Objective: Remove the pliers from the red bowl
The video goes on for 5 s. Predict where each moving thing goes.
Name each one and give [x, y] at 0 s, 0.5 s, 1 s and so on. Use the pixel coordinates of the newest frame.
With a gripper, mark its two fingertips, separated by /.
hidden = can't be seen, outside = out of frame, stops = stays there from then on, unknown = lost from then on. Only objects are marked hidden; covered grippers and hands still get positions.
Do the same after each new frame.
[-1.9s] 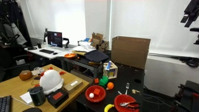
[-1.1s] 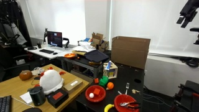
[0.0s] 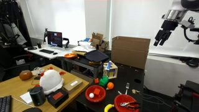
gripper: [161, 45]/[156, 45] [152, 54]/[146, 55] [146, 63]/[140, 65] [145, 72]/[139, 75] [147, 85]/[142, 90] [148, 97]/[145, 104] [143, 102]/[141, 110] [141, 103]/outside [141, 104]/outside [139, 101]/[141, 111] [137, 97]/[139, 107]

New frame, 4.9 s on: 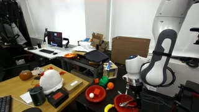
gripper: [137, 97]/[139, 107] [137, 94]/[139, 103] [137, 95]/[139, 105] [137, 95]/[139, 105] [138, 97]/[140, 107] [139, 100]/[141, 109] [138, 100]/[140, 110] [139, 103]/[140, 109] [139, 104]/[140, 108] [138, 104]/[139, 108] [135, 101]/[135, 106]

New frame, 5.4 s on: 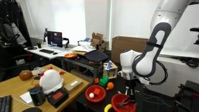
gripper: [133, 98]/[133, 103] [131, 95]/[131, 99] [130, 88]/[130, 92] [127, 78]/[127, 81] [129, 76]/[129, 80] [133, 80]/[129, 87] [135, 91]/[127, 96] [134, 97]/[124, 100] [130, 95]/[119, 97] [129, 91]/[119, 93] [133, 96]/[122, 98]

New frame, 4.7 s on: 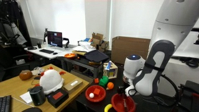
gripper: [132, 93]/[121, 95] [132, 96]/[121, 98] [132, 94]/[121, 96] [133, 96]/[121, 98] [133, 99]/[121, 100] [133, 100]/[121, 100] [134, 101]/[122, 102] [133, 104]/[121, 105] [131, 105]/[120, 106] [130, 104]/[119, 105] [130, 102]/[119, 103]

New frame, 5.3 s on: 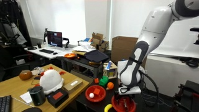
orange and black pliers: [125, 103] [125, 103] [126, 104] [125, 104] [125, 102] [124, 93] [122, 84] [119, 79] [118, 79] [119, 80] [120, 81]
gripper: [130, 102]/[119, 103] [130, 104]/[119, 105] [128, 107]/[123, 107] [126, 107]/[124, 107] [125, 103]/[122, 104] [125, 94]/[122, 95] [122, 84]/[120, 84] [119, 80]/[117, 80] [119, 77]/[117, 77] [122, 77]/[120, 77] [125, 80]/[122, 81]

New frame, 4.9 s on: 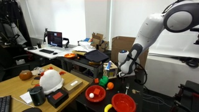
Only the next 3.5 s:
gripper: [124, 80]/[122, 80] [127, 80]/[120, 81] [127, 78]/[119, 81] [136, 74]/[129, 78] [150, 69]/[144, 74] [159, 58]/[153, 63] [150, 55]/[146, 57] [137, 56]/[132, 59]

